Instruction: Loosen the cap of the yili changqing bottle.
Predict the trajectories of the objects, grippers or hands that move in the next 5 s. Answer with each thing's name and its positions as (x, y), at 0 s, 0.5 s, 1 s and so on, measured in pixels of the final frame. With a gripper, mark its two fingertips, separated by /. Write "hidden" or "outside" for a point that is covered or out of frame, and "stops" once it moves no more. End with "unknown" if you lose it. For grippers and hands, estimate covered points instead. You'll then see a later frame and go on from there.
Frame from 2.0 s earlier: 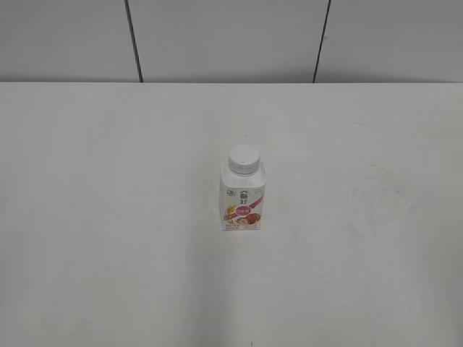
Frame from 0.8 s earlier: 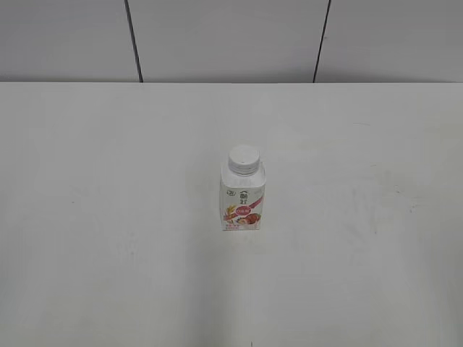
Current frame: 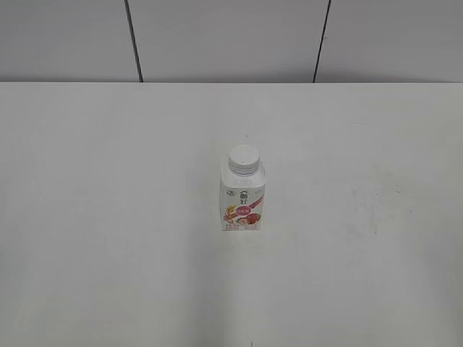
robot's left gripper: outside outside outside outside (3, 74)/(37, 82) (119, 118)/(137, 141) (178, 157)/(187, 186) (211, 167)/(218, 198) (238, 167)/(245, 198) (239, 174)/(243, 195) (240, 174)/(243, 196)

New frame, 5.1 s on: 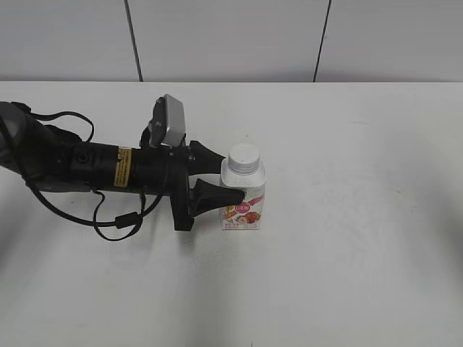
white bottle cap: (244, 158) (244, 158) (244, 158) (244, 158) (244, 158) (244, 158) (245, 158) (245, 158) (242, 141) (254, 117) (292, 99)
robot's right gripper: outside outside (430, 128)/outside (339, 122)/(370, 120) (245, 132)/(276, 130) (231, 148)/(262, 145) (227, 161)/(257, 158) (230, 166)/(255, 159) (243, 169)/(243, 149) (242, 131)/(247, 112) (261, 117)/(279, 102)

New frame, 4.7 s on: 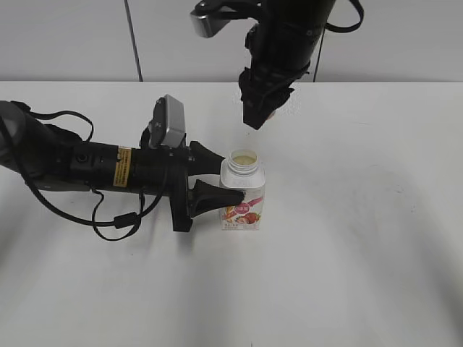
white bottle cap: (263, 109) (308, 93) (383, 125) (386, 162) (377, 173) (371, 178) (369, 181) stops
robot's left gripper: (240, 176)/(243, 198) (240, 176)/(243, 198) (240, 176)/(243, 198) (240, 176)/(243, 198) (240, 176)/(243, 197) (240, 175)/(243, 197) (239, 173)/(243, 199) (222, 157)/(225, 190) (182, 140)/(186, 170) (117, 47)/(137, 77) outside/(45, 5)
robot's right gripper: (252, 124)/(263, 106) (278, 109)/(297, 97) (380, 129)/(404, 124) (370, 170)/(394, 170) (361, 167)/(385, 167) (358, 181)/(382, 181) (354, 190)/(391, 190) (362, 156)/(399, 157) (375, 110)/(416, 112) (396, 69)/(440, 69) (450, 30)/outside

